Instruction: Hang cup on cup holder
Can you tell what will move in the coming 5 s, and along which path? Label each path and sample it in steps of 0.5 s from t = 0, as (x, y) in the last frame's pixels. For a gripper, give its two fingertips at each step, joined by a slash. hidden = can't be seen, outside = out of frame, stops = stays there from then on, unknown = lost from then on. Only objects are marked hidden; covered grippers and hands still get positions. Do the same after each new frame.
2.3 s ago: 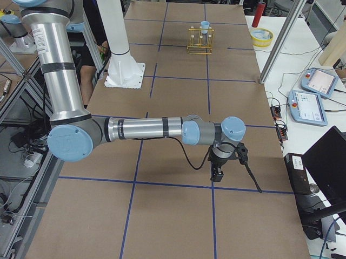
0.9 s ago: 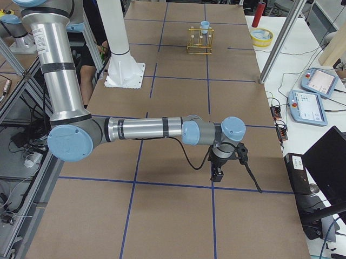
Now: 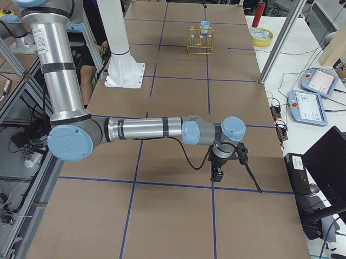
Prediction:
robot's left gripper: (202, 5)/(204, 9) (200, 12)/(204, 16) (198, 15)/(202, 19) (196, 18)/(201, 22) (196, 20)/(201, 23) (195, 23)/(200, 26) (195, 23)/(200, 27) (197, 23)/(202, 27) (198, 24)/(203, 29) stops

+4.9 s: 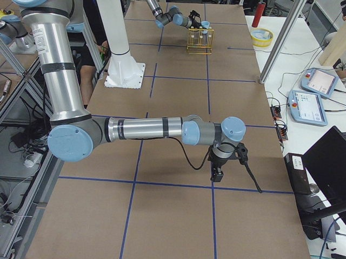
light blue cup: (205, 27) (205, 27) (205, 27) (205, 27) (205, 26) (205, 26) (205, 26) (205, 25) (210, 18) (215, 10) (219, 5)
robot's left gripper: (199, 27)/(205, 31) (199, 28)/(204, 32) (199, 28)/(204, 33) (198, 29)/(204, 34) (198, 29)/(203, 34) (198, 28)/(204, 33) (199, 27)/(205, 32) (200, 26)/(205, 31) (202, 25)/(206, 29) (208, 17)/(212, 21) (219, 6)/(222, 9)

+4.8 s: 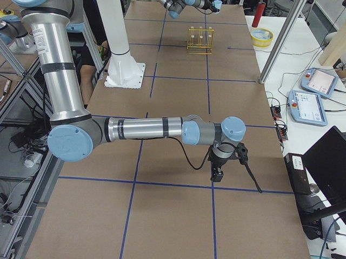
light blue cup: (217, 6) (222, 3) (226, 1) hidden hidden hidden (206, 0) (203, 2) (199, 7) (198, 12) (197, 16)
robot's left gripper: (214, 9)/(217, 13) (223, 3)/(226, 4) (225, 3)/outside (224, 0)/outside outside outside outside (202, 3)/outside (197, 10)/(199, 4) (197, 16)/(198, 10) (197, 20)/(198, 14)

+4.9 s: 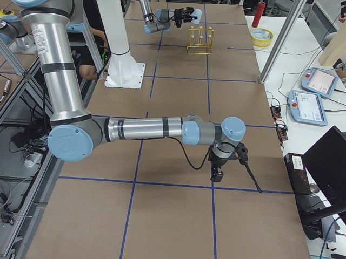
light blue cup: (197, 16) (196, 18) (196, 20) (196, 21) (195, 21) (195, 24) (193, 30) stops
robot's left gripper: (197, 19)/(198, 14) (196, 22)/(198, 16) (196, 24)/(197, 18) (195, 24)/(197, 18) (195, 25)/(197, 19) (195, 26)/(197, 20) (195, 26)/(196, 20) (194, 26)/(196, 18) (193, 20)/(196, 12) (196, 14)/(198, 4) (199, 10)/outside

